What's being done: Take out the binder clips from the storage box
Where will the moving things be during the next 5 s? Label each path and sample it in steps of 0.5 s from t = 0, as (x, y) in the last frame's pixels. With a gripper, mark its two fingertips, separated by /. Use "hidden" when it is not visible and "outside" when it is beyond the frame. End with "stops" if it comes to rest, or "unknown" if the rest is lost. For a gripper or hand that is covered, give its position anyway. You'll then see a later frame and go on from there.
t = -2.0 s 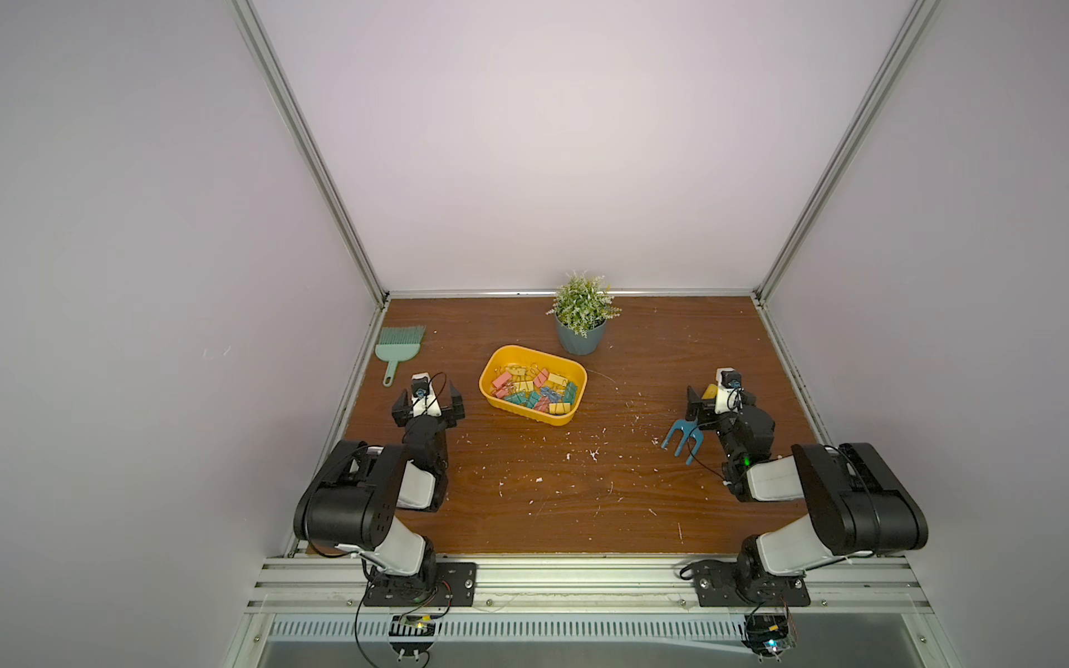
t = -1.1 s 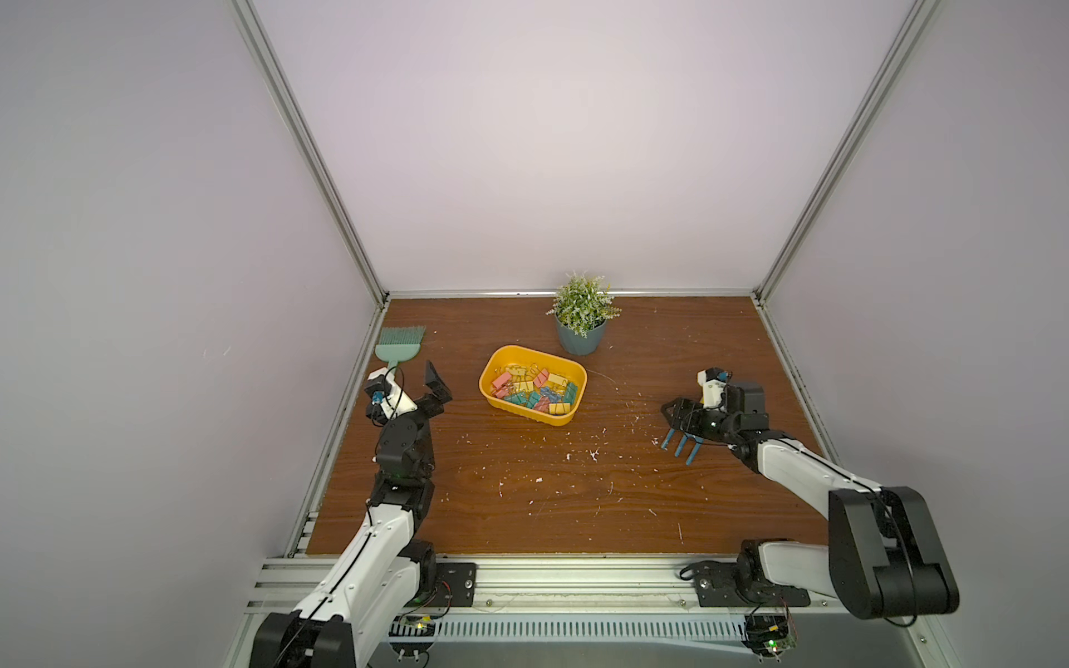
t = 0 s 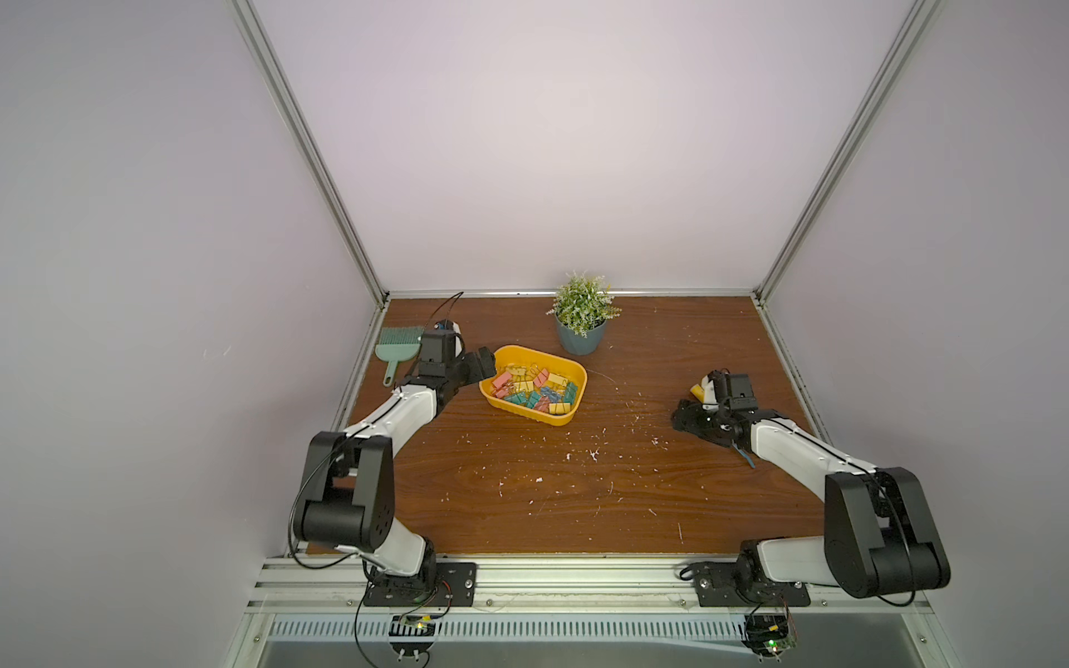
yellow storage box: (533, 384) (535, 386) (543, 390) (561, 396) stops
teal binder clip: (570, 392) (571, 392) (578, 393) (595, 394) (598, 396) (598, 396) (598, 396) (598, 395) (598, 394) hidden (644, 390)
yellow binder clip: (556, 379) (558, 380) (565, 382) (580, 385) stops
yellow binder clip: (560, 407) (562, 409) (571, 410) (592, 412) stops
robot's left gripper: (459, 368)/(493, 357) (487, 358)/(516, 348) (508, 387)/(533, 377) (512, 409)/(537, 399) (499, 390)/(529, 383) (507, 382)/(540, 380) (507, 389)/(540, 387) (508, 389)/(540, 387) (509, 389)/(541, 388) (522, 377)/(557, 380) (538, 370)/(573, 376)
robot's right gripper: (671, 416)/(700, 427) (590, 394)/(610, 401) (578, 397)/(599, 402) (602, 408)/(630, 411) (602, 376)/(614, 376) (589, 388)/(599, 386) (598, 385)/(602, 384) (602, 386)/(603, 386) (608, 375)/(609, 375) (641, 368)/(642, 368) (655, 390)/(655, 391)

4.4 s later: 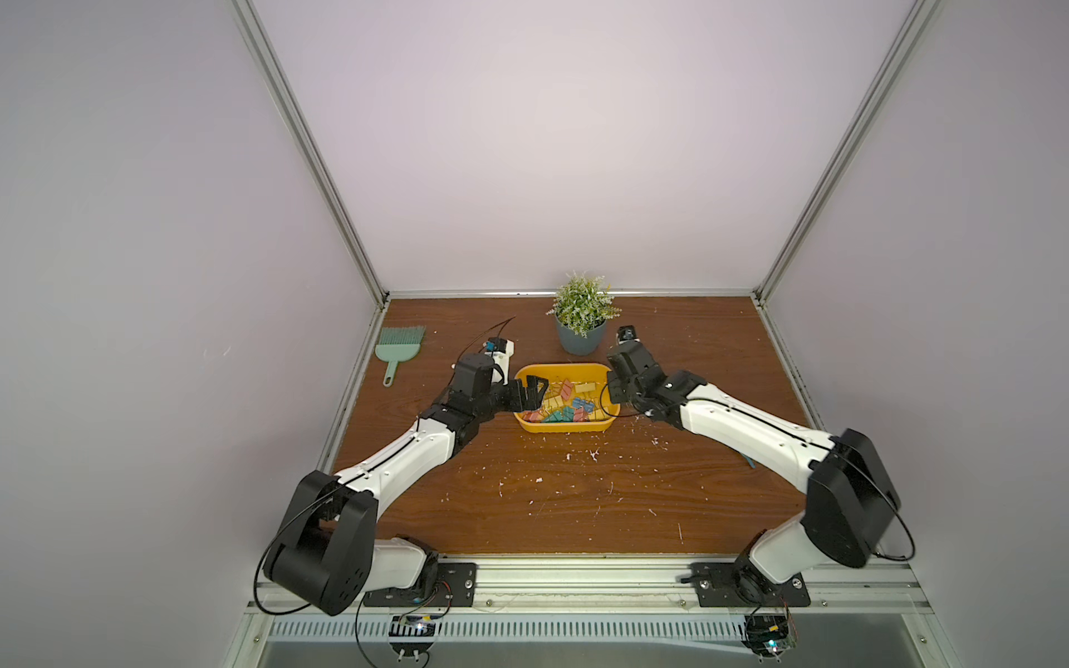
robot's left gripper: (515, 382)/(549, 383) (538, 370)/(573, 376) (538, 370)/(573, 376) (537, 372)/(573, 377) (538, 371)/(573, 378) (540, 375)/(575, 381) (540, 375)/(575, 381) (538, 375)/(573, 380) (529, 378)/(565, 380) stops
robot's right gripper: (625, 373)/(626, 373) (657, 388)/(658, 388) (644, 387)/(645, 387) (642, 403)/(649, 411) (638, 385)/(651, 394) (634, 388)/(642, 393) (636, 381)/(641, 386) (640, 383)/(640, 384) (632, 383)/(632, 383) (635, 374)/(635, 375) (633, 377)/(634, 386)

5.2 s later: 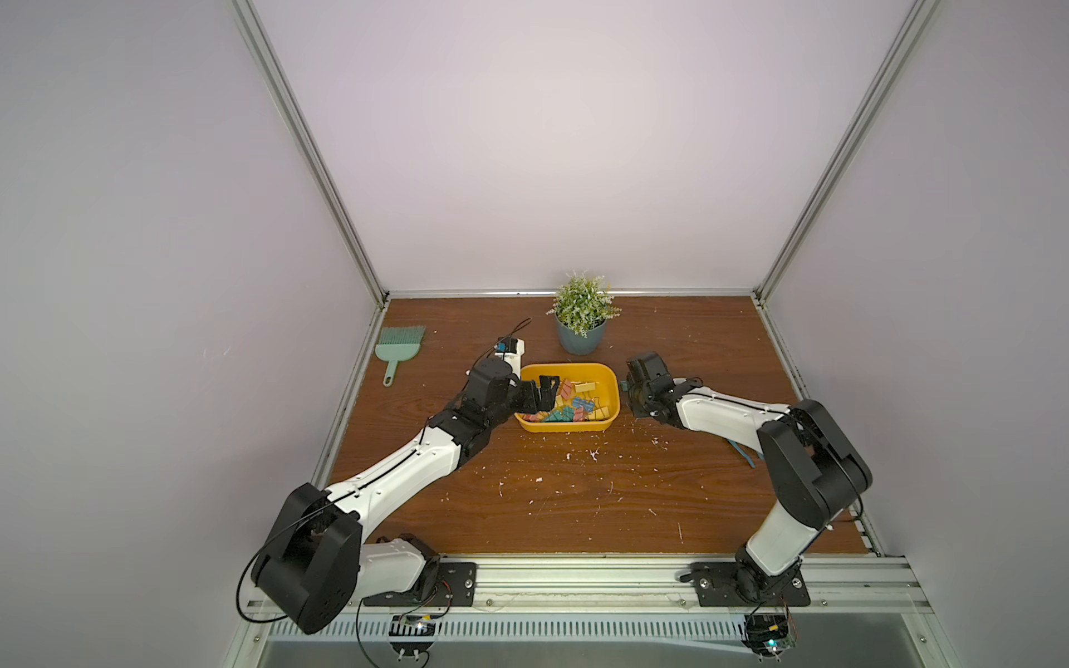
yellow binder clip: (585, 387) (585, 387) (585, 387) (585, 387) (585, 387) (585, 386) (590, 376) (642, 382) (659, 391) hidden hidden
robot's left gripper: (522, 378)/(559, 380) (509, 374)/(543, 370) (512, 382)/(541, 376) (513, 383)/(542, 377) (514, 385)/(543, 379) (515, 382)/(544, 376) (520, 377)/(552, 373) (556, 370)/(592, 376) (582, 378)/(619, 390) stops
robot's right gripper: (635, 380)/(637, 393) (617, 371)/(626, 377) (589, 375)/(600, 380) (581, 381)/(590, 386) (585, 381)/(588, 383) (586, 380)/(587, 380) (594, 367)/(595, 367) (650, 365)/(651, 365) (672, 389)/(672, 390) (664, 380)/(664, 380) (656, 372)/(656, 372)

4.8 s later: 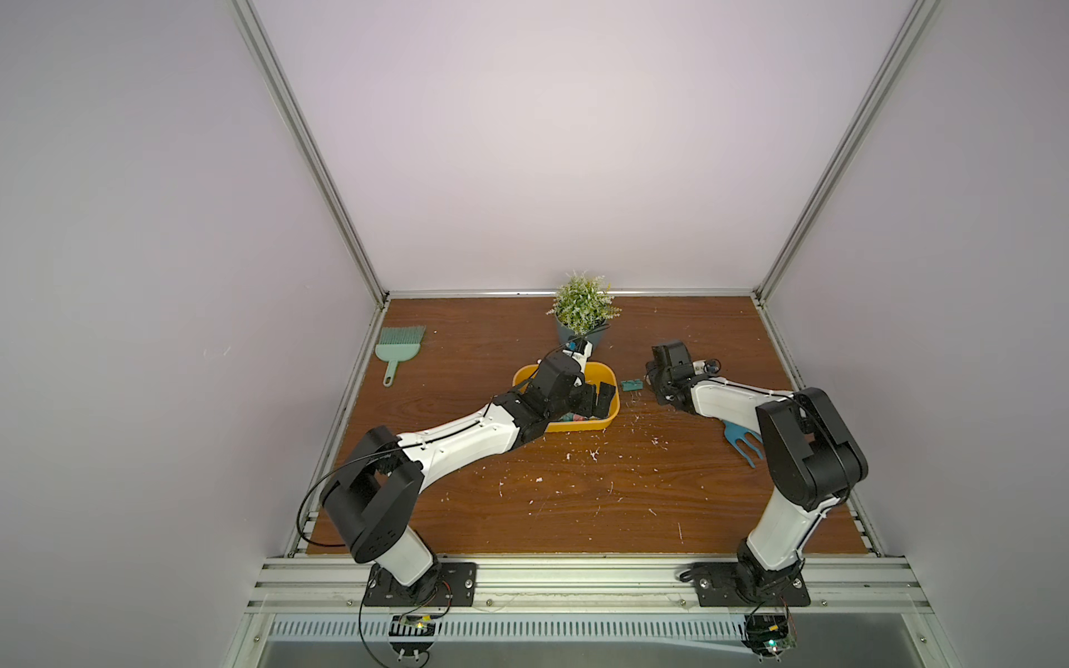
robot's left gripper: (577, 379)/(615, 390) (575, 380)/(613, 391) (575, 381)/(613, 392) (570, 378)/(608, 389) (529, 382)/(568, 384) stops
robot's right gripper: (658, 373)/(658, 374) (652, 376)/(653, 378) (649, 381)/(651, 389) (660, 377)/(667, 390) (599, 367)/(609, 370) (584, 385)/(596, 385) (583, 392)/(596, 390) (584, 392)/(595, 389) (590, 396)/(595, 394) stops

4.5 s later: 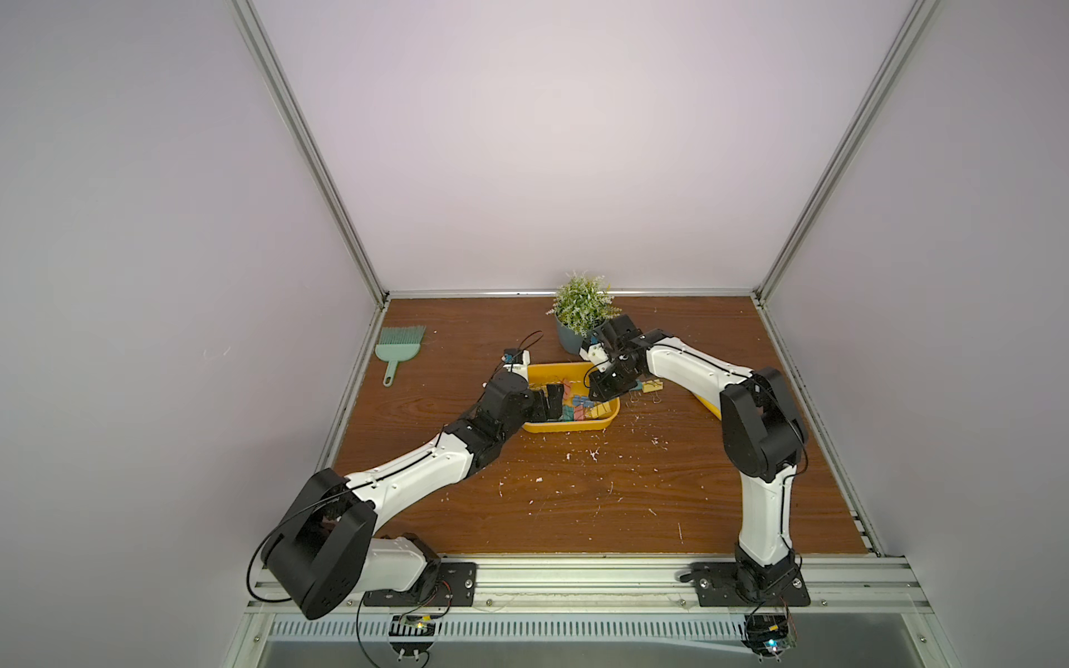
yellow binder clip: (598, 409) (600, 406) (601, 404) (603, 401) (634, 379) (659, 384) (674, 399) (670, 391) stops
robot's left gripper: (524, 387)/(562, 387) (525, 387)/(563, 387) (527, 386)/(565, 387) (529, 386)/(566, 387) (538, 384)/(575, 386) (565, 380)/(602, 387) stops
robot's right gripper: (591, 395)/(598, 393) (591, 397)/(598, 395) (593, 398)/(594, 397) (598, 384)/(599, 384) (621, 356)/(621, 356) (685, 373)/(685, 373) (687, 393)/(687, 393) (687, 384)/(687, 384) (687, 379)/(687, 379) (683, 376)/(685, 384) (680, 370)/(684, 377)

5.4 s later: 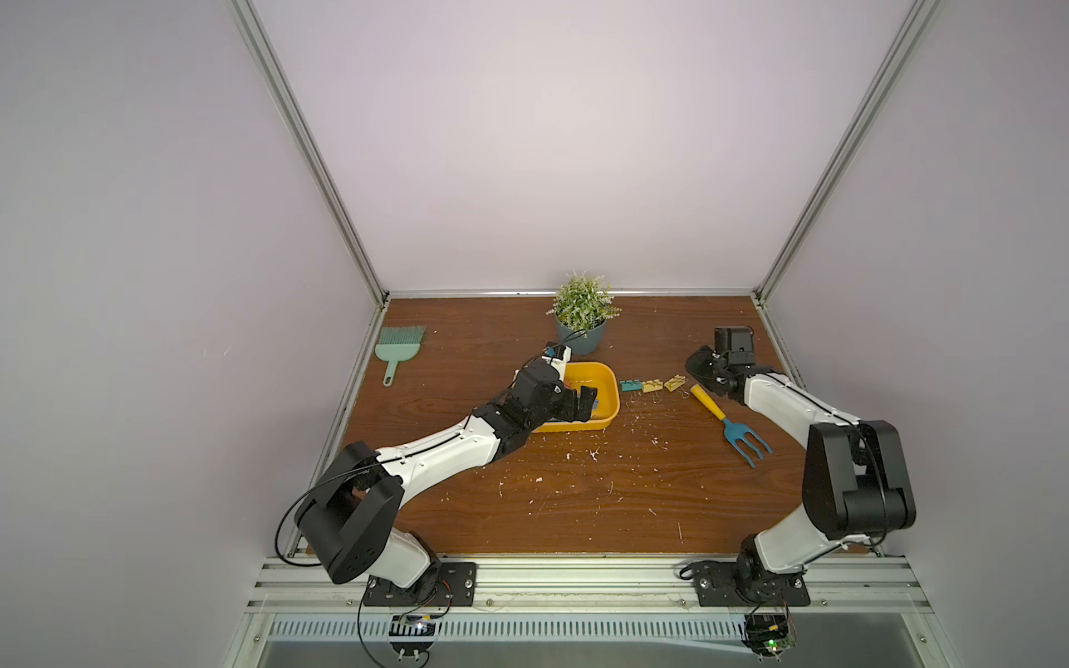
robot's left gripper: (559, 383)/(597, 392) (560, 383)/(598, 393) (560, 383)/(598, 393) (560, 383)/(598, 393) (560, 383)/(598, 393) (557, 383)/(594, 392) (551, 366)/(572, 365) (555, 372)/(574, 373) stops
robot's right gripper: (690, 362)/(698, 369) (679, 374)/(683, 377) (685, 382)/(685, 382) (685, 377)/(685, 378) (680, 379)/(681, 380) (686, 389)/(689, 398) (659, 370)/(666, 375) (649, 377)/(660, 382) (664, 389)/(672, 393) stops

